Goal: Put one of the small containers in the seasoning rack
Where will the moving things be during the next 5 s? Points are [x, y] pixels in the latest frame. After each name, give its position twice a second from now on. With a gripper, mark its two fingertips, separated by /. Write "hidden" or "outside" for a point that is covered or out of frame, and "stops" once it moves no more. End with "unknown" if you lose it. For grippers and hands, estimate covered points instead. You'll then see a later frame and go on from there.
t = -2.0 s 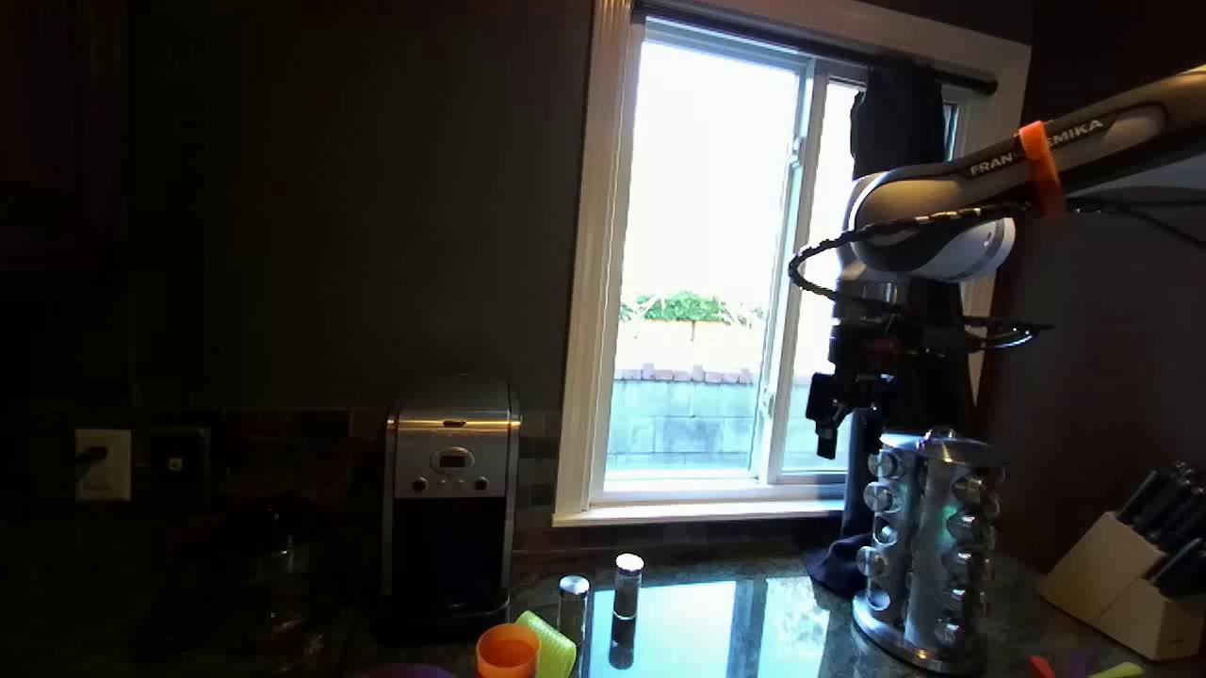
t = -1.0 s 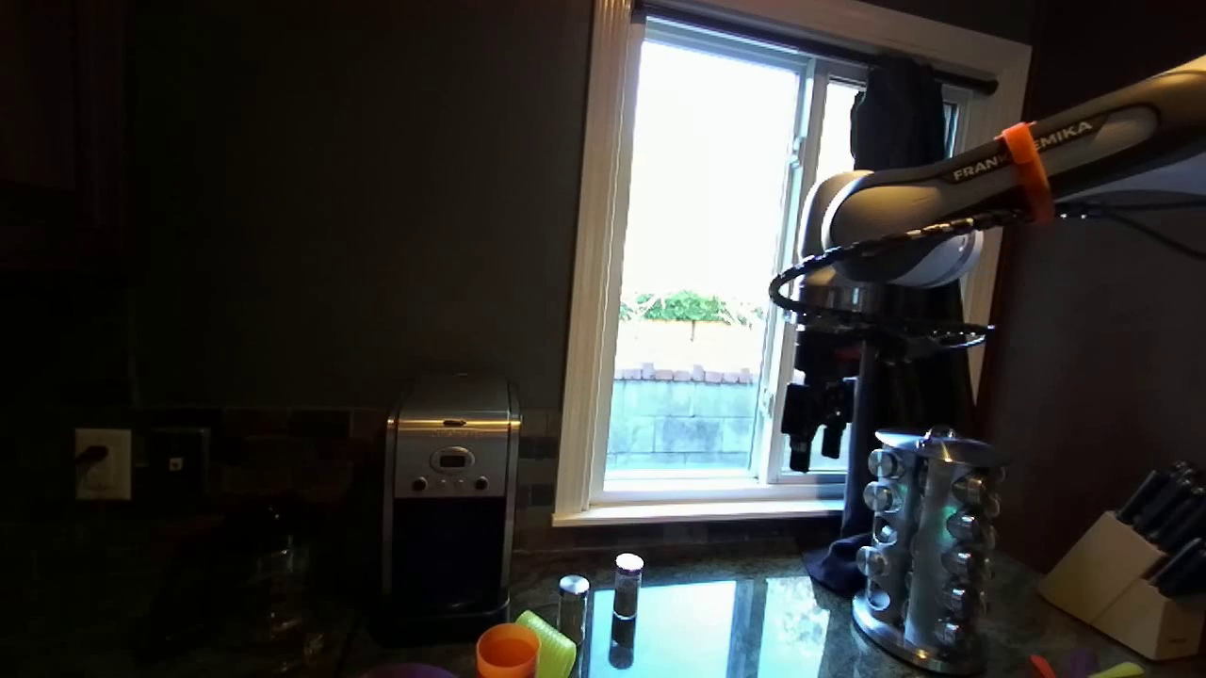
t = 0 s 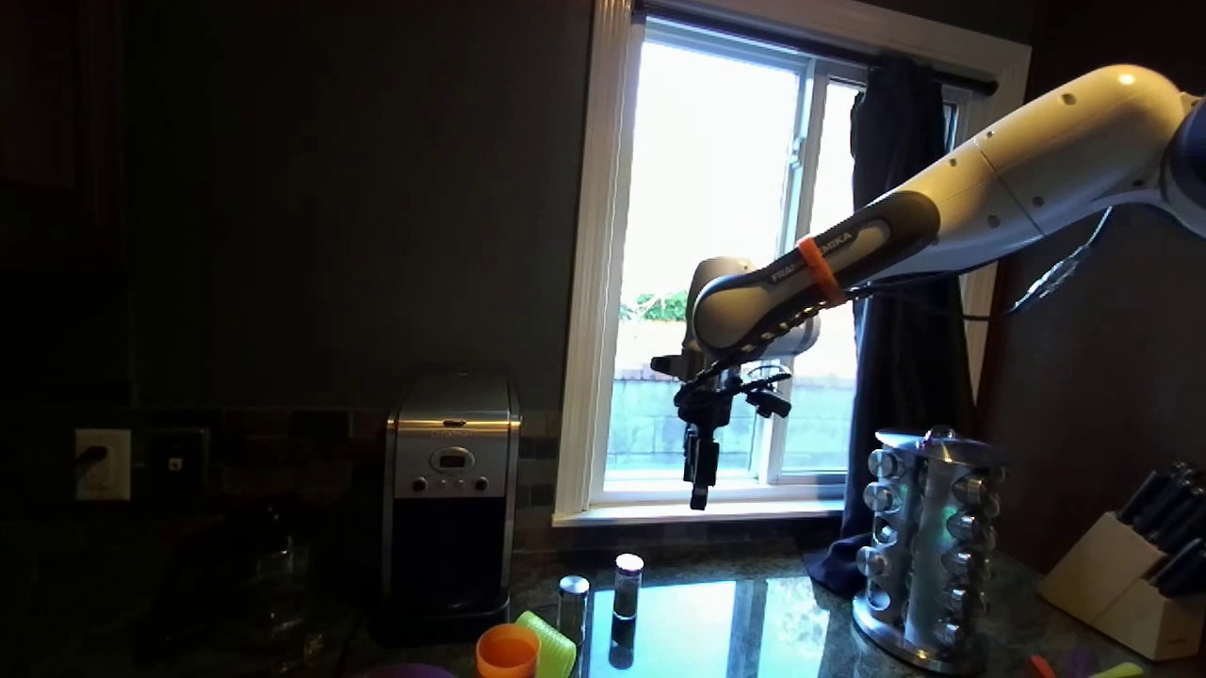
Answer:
small glass spice jar with silver lid: [627, 586] [627, 586] [627, 586] [627, 586] [627, 586] [627, 586] [627, 586] [627, 586] [633, 582] [676, 554] [725, 541]
gripper: [692, 482]/[700, 508] [661, 506]/[668, 534] [658, 505]/[665, 533] [629, 491]/[629, 521] [626, 510]/[627, 542] [627, 534]/[629, 566] [627, 546]/[630, 578] [629, 556]/[631, 583] [630, 564]/[631, 581] [670, 532]/[672, 550] [711, 517]/[720, 535]

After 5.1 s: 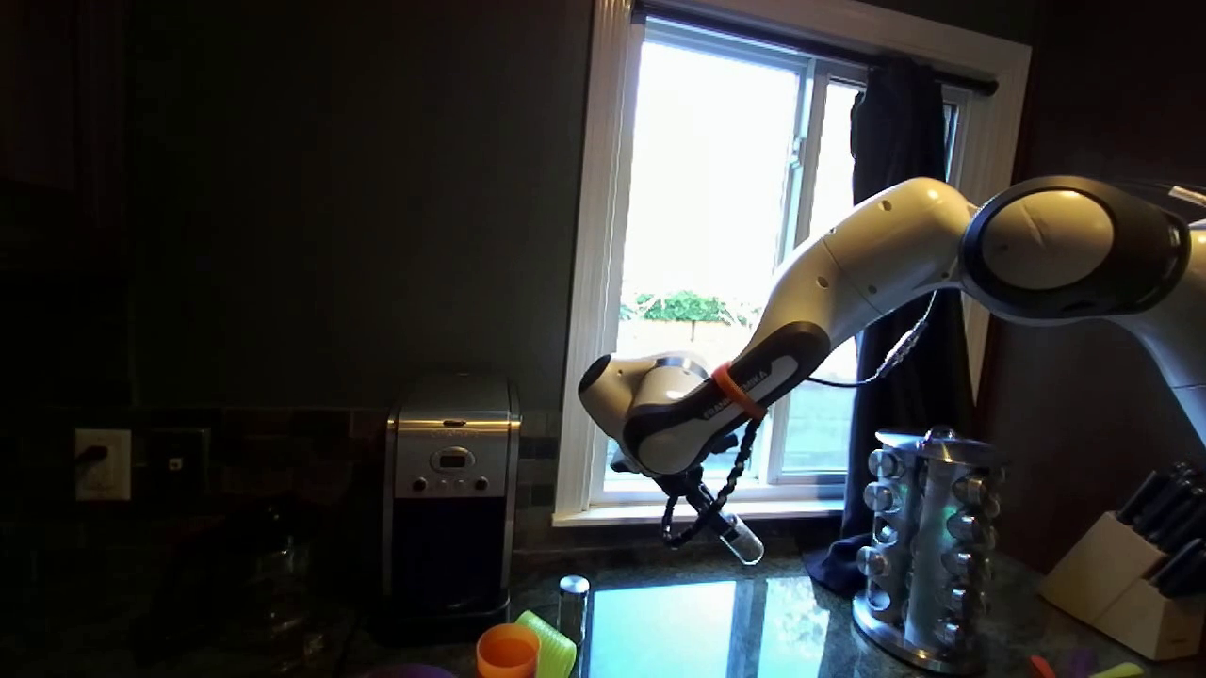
small glass spice jar with silver lid: [739, 539] [747, 538] [766, 529] [797, 515] [806, 524] [822, 525] [840, 525] [854, 527] [863, 527] stops
gripper: [722, 517]/[733, 534] [728, 520]/[742, 537] [749, 510]/[762, 526] [776, 500]/[791, 516] [783, 512]/[799, 527] [798, 515]/[816, 529] [814, 517]/[833, 530] [829, 519]/[848, 531] stops

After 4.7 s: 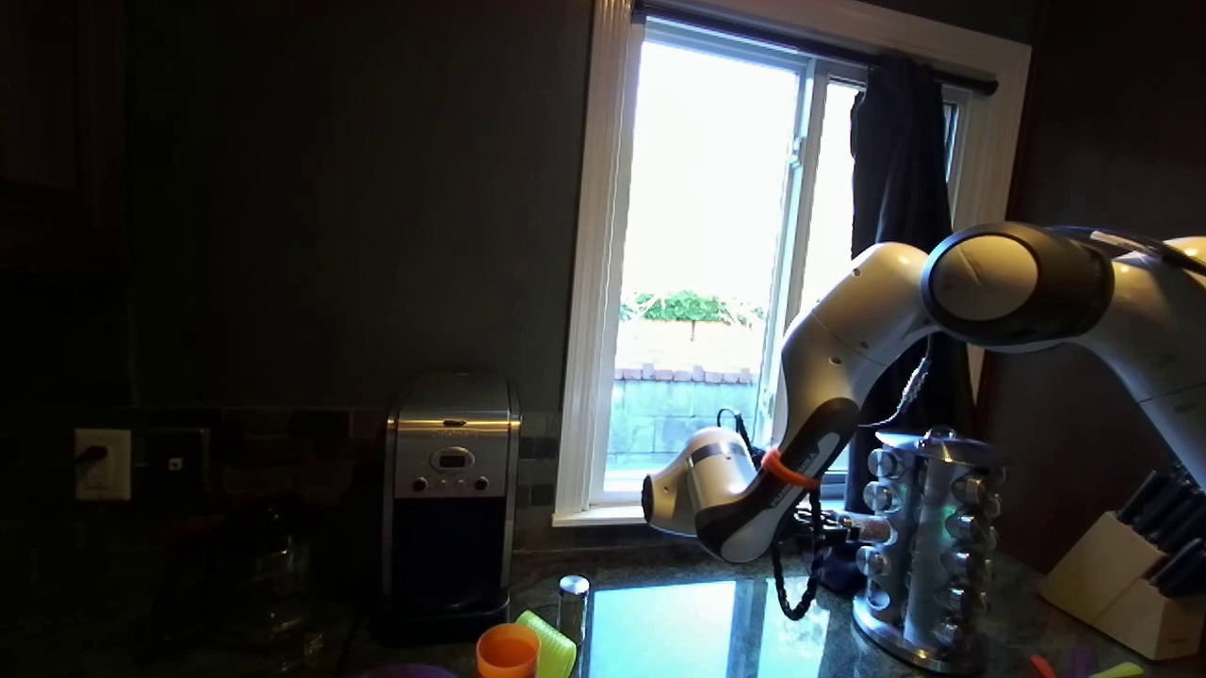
small glass spice jar with silver lid: [865, 529] [865, 529] [867, 529] [868, 528] [873, 527] [880, 527] [886, 527] stops
gripper: [837, 520]/[856, 531] [836, 521]/[856, 532] [837, 521]/[857, 532] [837, 519]/[856, 530] [842, 520]/[862, 530] [849, 521]/[868, 531] [853, 521]/[873, 531] [863, 522]/[882, 532] [869, 522]/[888, 532] [867, 522]/[894, 538] [836, 525]/[872, 546]

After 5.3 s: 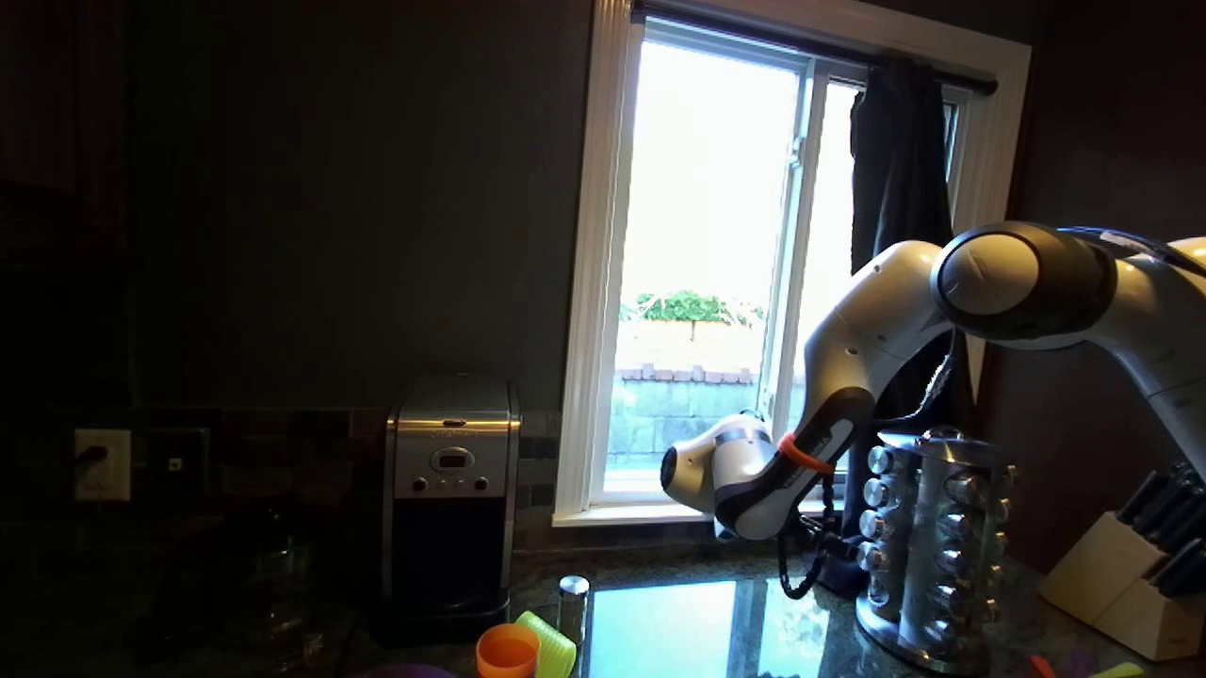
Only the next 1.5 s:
gripper: [820, 528]/[855, 550] [793, 534]/[825, 552] [750, 530]/[780, 550] [743, 514]/[767, 540]

